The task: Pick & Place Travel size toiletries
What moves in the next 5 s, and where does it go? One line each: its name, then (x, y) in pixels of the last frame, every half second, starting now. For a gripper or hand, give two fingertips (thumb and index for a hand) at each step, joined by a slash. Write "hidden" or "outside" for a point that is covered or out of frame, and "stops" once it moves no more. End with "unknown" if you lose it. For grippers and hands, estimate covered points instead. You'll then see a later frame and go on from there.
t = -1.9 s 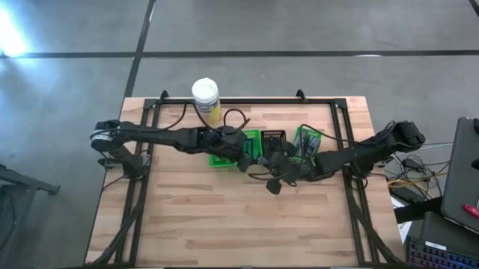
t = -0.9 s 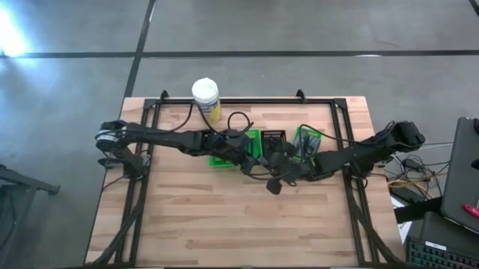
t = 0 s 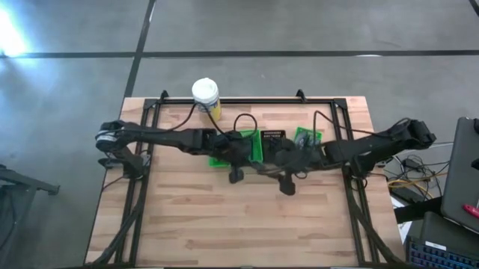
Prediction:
robot's right gripper: (268, 175)/(269, 163) (261, 176)/(260, 164) (261, 175)/(261, 166) (259, 174)/(260, 166) (260, 172)/(260, 168) (260, 177)/(260, 163) (259, 173)/(259, 158) (258, 170)/(258, 162) (258, 167)/(258, 164) (257, 166)/(257, 166) (255, 159)/(255, 159)

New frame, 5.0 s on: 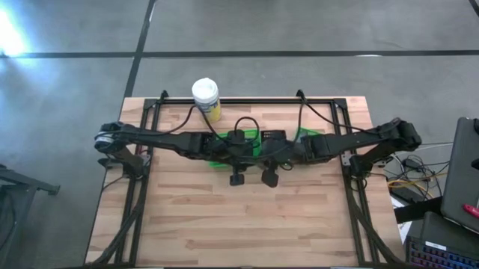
black comb: (256, 164) (271, 152) (271, 151) stops
robot's left gripper: (254, 159)/(254, 165) (250, 146)/(251, 159) (249, 144)/(251, 156) (246, 146)/(248, 158) (245, 147)/(247, 159) (245, 147)/(247, 159) (245, 147)/(247, 159) (245, 147)/(247, 159) (250, 137)/(253, 148) (233, 79)/(240, 86) (187, 32)/(196, 37)
robot's right gripper: (255, 159)/(255, 159) (273, 145)/(273, 145) (275, 143)/(275, 143) (270, 147)/(270, 147) (271, 146)/(271, 146) (269, 149)/(272, 147) (267, 153)/(273, 147) (279, 156)/(287, 149) (282, 145)/(288, 137) (296, 83)/(303, 76) (309, 54)/(316, 50)

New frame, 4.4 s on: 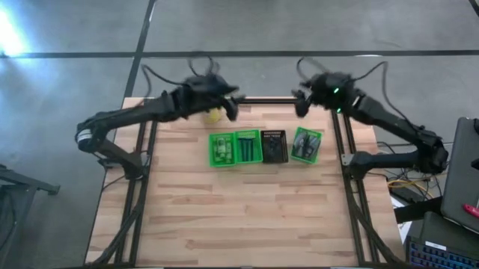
hand on the left: outside outside (113, 248)/(101, 254) (97, 253)/(85, 259) (97, 253)/(85, 260) (97, 253)/(85, 260) outside outside (114, 238)/(87, 262) outside outside
robot's left gripper: (241, 91)/(247, 99) (199, 42)/(208, 47) (144, 11)/(155, 13) (129, 6)/(142, 9) (130, 9)/(142, 12) (129, 9)/(142, 12) (129, 9)/(142, 12) (130, 9)/(143, 12) (129, 9)/(142, 12) (168, 26)/(173, 39) (88, 47)/(103, 56)
robot's right gripper: (289, 96)/(296, 89) (302, 60)/(309, 56) (326, 35)/(333, 32) (338, 25)/(344, 24) (347, 44)/(349, 42) (349, 39)/(350, 38) stops

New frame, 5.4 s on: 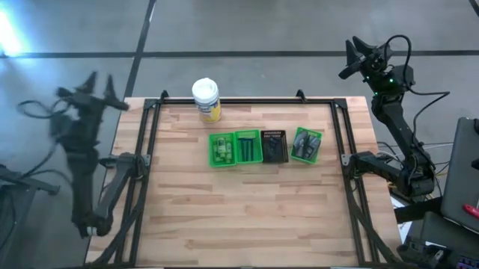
robot's left gripper: (100, 64)/(114, 68) (121, 86)/(131, 87) (132, 97)/(142, 98) (139, 106)/(147, 105) stops
robot's right gripper: (347, 40)/(352, 37) (348, 39)/(352, 37) (349, 39)/(351, 38) (349, 39)/(351, 38) (348, 39)/(352, 37) (342, 44)/(347, 42) (324, 58)/(329, 49) (382, 68)/(396, 66) (356, 86)/(363, 83) (354, 94)/(359, 94) (352, 99)/(354, 99)

